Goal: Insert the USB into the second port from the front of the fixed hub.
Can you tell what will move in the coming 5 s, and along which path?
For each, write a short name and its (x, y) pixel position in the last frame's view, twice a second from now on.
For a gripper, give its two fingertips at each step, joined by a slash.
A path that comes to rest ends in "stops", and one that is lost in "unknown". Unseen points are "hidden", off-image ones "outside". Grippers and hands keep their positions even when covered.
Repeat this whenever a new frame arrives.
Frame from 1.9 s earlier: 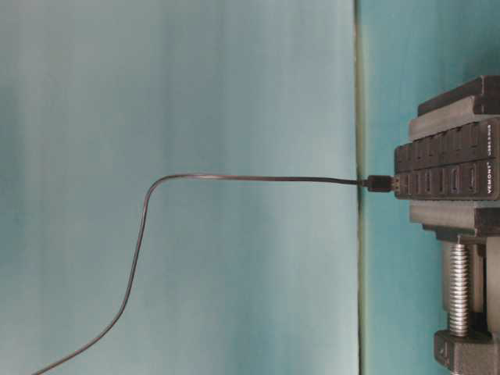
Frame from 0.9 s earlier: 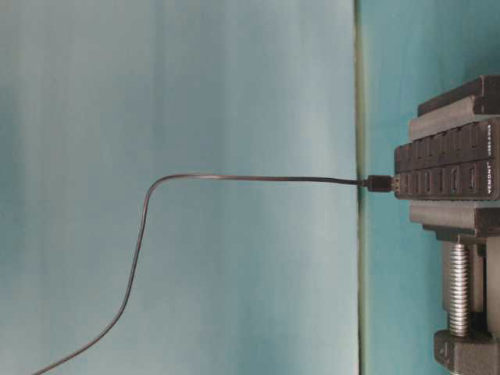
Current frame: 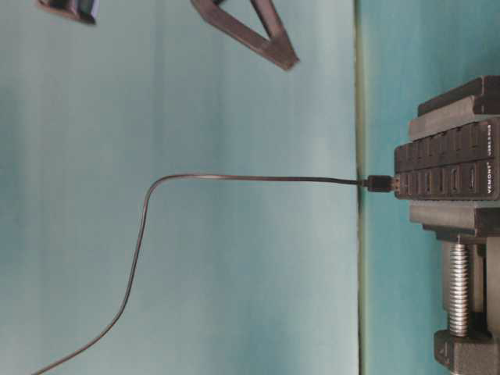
black USB plug with cable: (381, 184) (381, 184) (381, 184) (381, 184) (381, 184) (381, 184) (381, 184) (381, 184) (372, 185) (334, 186) (326, 176)
robot's right gripper: (296, 62)/(296, 62) (341, 114)/(340, 114) (352, 151)/(352, 151) (353, 152)/(352, 152) (364, 164)/(335, 160) (380, 174)/(346, 168) (391, 194)/(357, 185) (377, 194)/(364, 190) (372, 192)/(370, 191) (323, 192)/(321, 191) (313, 180)/(311, 179)

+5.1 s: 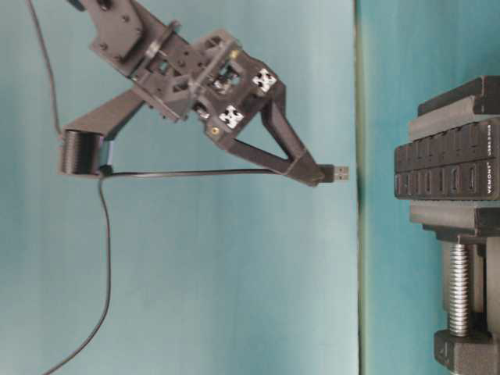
black USB plug with cable: (327, 173) (324, 177) (348, 184) (405, 186) (415, 184) (424, 181) (429, 180) (435, 178) (438, 179) stops
robot's right gripper: (313, 177)/(311, 177) (309, 181)/(308, 181) (335, 187)/(333, 186) (388, 192)/(386, 192) (399, 188)/(397, 188) (407, 187)/(404, 187) (414, 184)/(411, 184) (420, 183)/(418, 183) (438, 170)/(435, 170) (457, 161)/(455, 161) (466, 155)/(463, 156)

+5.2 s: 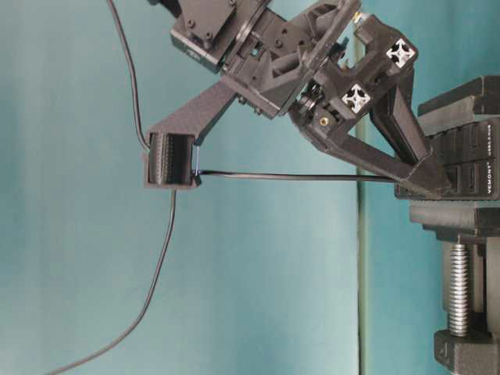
robot's right gripper: (462, 159)/(459, 159) (481, 157)/(448, 159) (481, 165)/(428, 167) (430, 157)/(387, 161) (343, 92)/(318, 111) (300, 19)/(287, 52) outside/(291, 33) outside/(292, 33) outside/(292, 33) outside/(296, 30) outside/(304, 26)

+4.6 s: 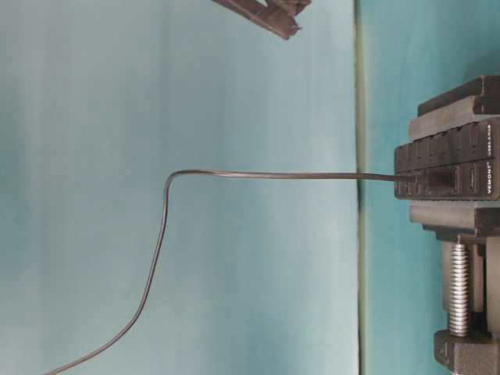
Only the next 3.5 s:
robot's right gripper: outside/(297, 29) outside/(304, 26) outside/(305, 26) outside/(308, 25) outside/(310, 24) outside/(308, 31) (350, 1)/(327, 39) (352, 6)/(329, 43)

